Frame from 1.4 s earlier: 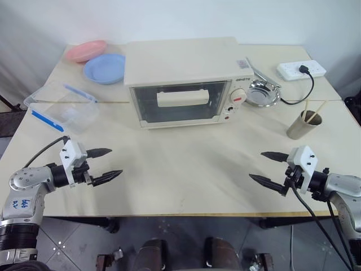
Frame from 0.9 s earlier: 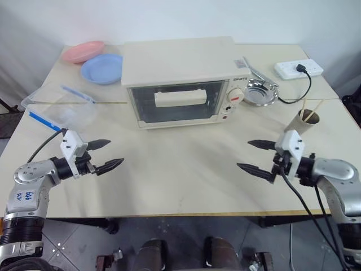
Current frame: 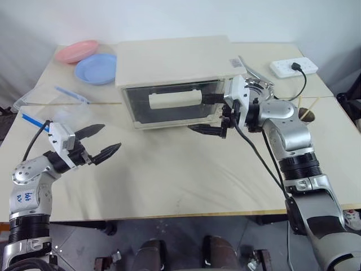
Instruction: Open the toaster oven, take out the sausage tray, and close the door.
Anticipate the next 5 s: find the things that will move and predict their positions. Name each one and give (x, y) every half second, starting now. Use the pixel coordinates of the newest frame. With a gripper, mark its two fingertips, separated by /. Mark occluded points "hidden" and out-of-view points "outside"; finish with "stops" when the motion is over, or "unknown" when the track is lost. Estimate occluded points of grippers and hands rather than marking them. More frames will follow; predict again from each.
glass toaster oven door: (174, 105) (177, 113) (179, 120) (180, 134) (182, 145) (179, 146) (177, 146) (175, 147) stops
metal baking tray: hidden hidden hidden (173, 86) (174, 85) (170, 86) (167, 86) (165, 87) (163, 90) (164, 95) (166, 102)
red sausage: hidden hidden hidden hidden hidden hidden hidden hidden (156, 86) (158, 90) (160, 98)
left gripper: (105, 125)/(121, 143) (118, 123)/(130, 136) (132, 121)/(138, 128) (144, 130)/(145, 133) (148, 149)/(149, 152) (127, 124)/(140, 137) (112, 108)/(134, 124) (117, 101)/(138, 117) (121, 96)/(142, 112) (126, 94)/(145, 111) (128, 93)/(147, 110)
right gripper: (191, 98)/(187, 126) (204, 121)/(202, 150) (217, 144)/(216, 174) (232, 148)/(230, 180) (206, 111)/(195, 139) (192, 93)/(188, 113) (178, 90)/(178, 101) (175, 93)/(176, 99) (174, 96)/(175, 100) (175, 104)/(177, 108) (178, 114)/(179, 118)

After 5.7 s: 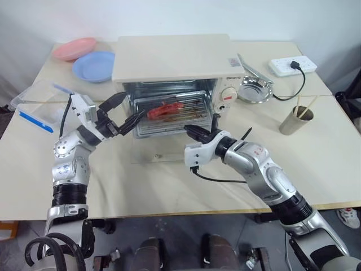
metal baking tray: (173, 114) (169, 123) (166, 128) (163, 132) (165, 134) (168, 138) (170, 147) (160, 153) (132, 165) (91, 171) (72, 173)
red sausage: (165, 110) (162, 119) (158, 123) (156, 127) (157, 131) (159, 137) (160, 147) (151, 154) (124, 166) (84, 173) (65, 178)
left gripper: (127, 93)/(146, 111) (129, 106)/(141, 120) (133, 124)/(137, 132) (134, 134)/(131, 141) (135, 139)/(133, 145) (137, 145)/(135, 150) (140, 153)/(137, 158) (132, 161)/(130, 166) (106, 179)/(105, 184) (71, 191)/(72, 195) (55, 195)/(56, 200)
right gripper: (184, 126)/(186, 130) (184, 134)/(185, 138) (183, 138)/(185, 142) (183, 141)/(185, 145) (183, 145)/(186, 149) (183, 149)/(186, 156) (183, 151)/(185, 173) (200, 150)/(204, 182) (227, 156)/(229, 167) (218, 159)/(219, 164) (211, 154)/(211, 158)

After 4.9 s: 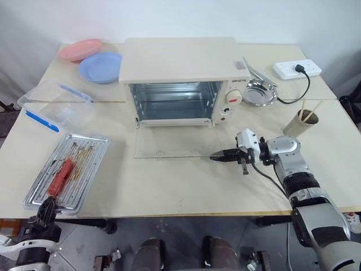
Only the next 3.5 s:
glass toaster oven door: (177, 142) (173, 127) (170, 112) (173, 102) (170, 103) (175, 102) (167, 103) (164, 102)
metal baking tray: (68, 173) (89, 173) (110, 173) (142, 158) (174, 159) (181, 161) (176, 162) (174, 162)
red sausage: (60, 178) (84, 179) (108, 180) (141, 172) (167, 173) (175, 174) (170, 175) (168, 175)
left gripper: (52, 196)/(54, 201) (68, 190)/(68, 195) (84, 183)/(83, 188) (111, 162)/(109, 167) (144, 156)/(142, 160) (156, 154)/(153, 157) (142, 147)/(139, 157) (112, 145)/(120, 163)
right gripper: (210, 156)/(210, 158) (214, 145)/(216, 156) (219, 133)/(223, 154) (231, 126)/(236, 154) (243, 130)/(245, 158) (249, 129)/(249, 158) (245, 131)/(246, 161) (237, 138)/(240, 166)

